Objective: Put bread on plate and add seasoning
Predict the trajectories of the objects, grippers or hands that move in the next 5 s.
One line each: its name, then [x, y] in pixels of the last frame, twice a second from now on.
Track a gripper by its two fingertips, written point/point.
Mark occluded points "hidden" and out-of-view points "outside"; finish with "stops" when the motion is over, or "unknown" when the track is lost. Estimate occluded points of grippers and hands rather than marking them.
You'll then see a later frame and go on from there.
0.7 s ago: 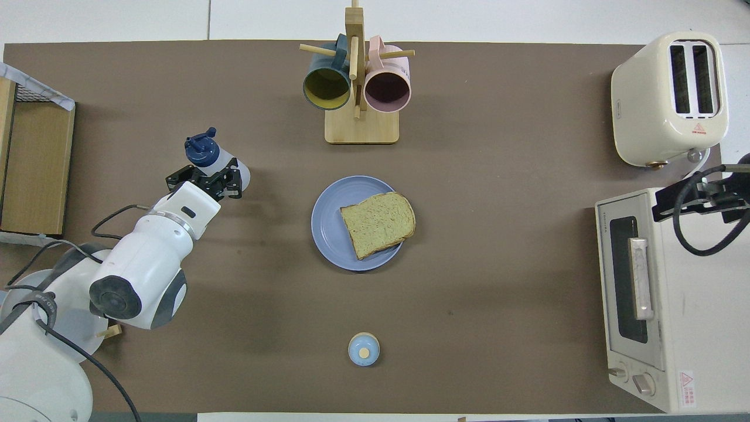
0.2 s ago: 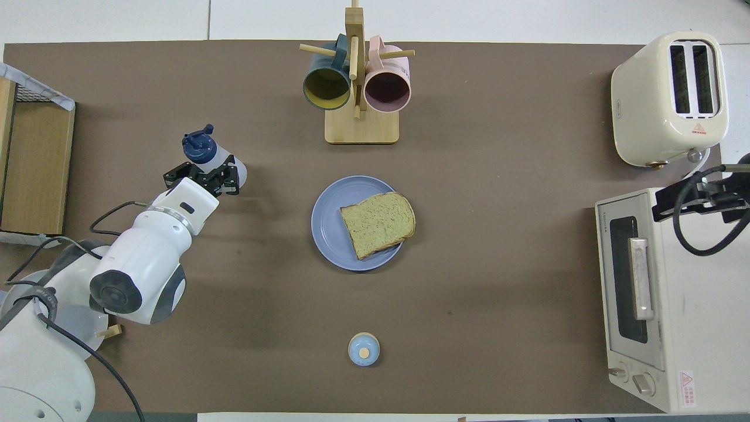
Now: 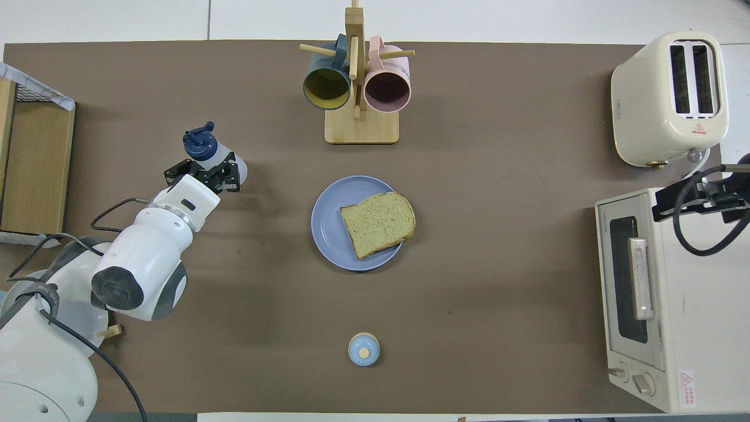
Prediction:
robot's left gripper: [230, 153]/[212, 152] [230, 153]/[214, 152] [234, 155]/[208, 152] [232, 154]/[211, 152] [239, 159]/[202, 156] [239, 164]/[200, 161] [237, 178]/[195, 175] [236, 199]/[195, 195] [266, 218]/[226, 208] [300, 225]/[260, 216] [310, 202]/[266, 197]

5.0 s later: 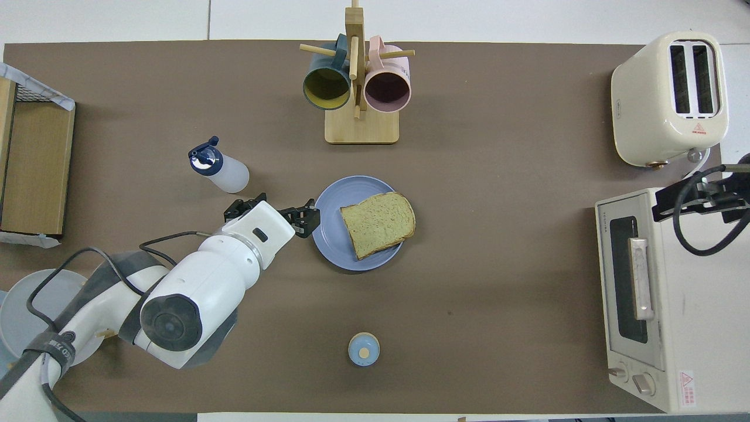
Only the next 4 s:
robot's left gripper: [309, 200]/[265, 195] [293, 185]/[243, 185] [235, 164]/[182, 166] [156, 162]/[97, 160] [98, 175]/[34, 170] [65, 193]/outside [62, 193]/outside [63, 195]/outside [65, 205]/[3, 201]

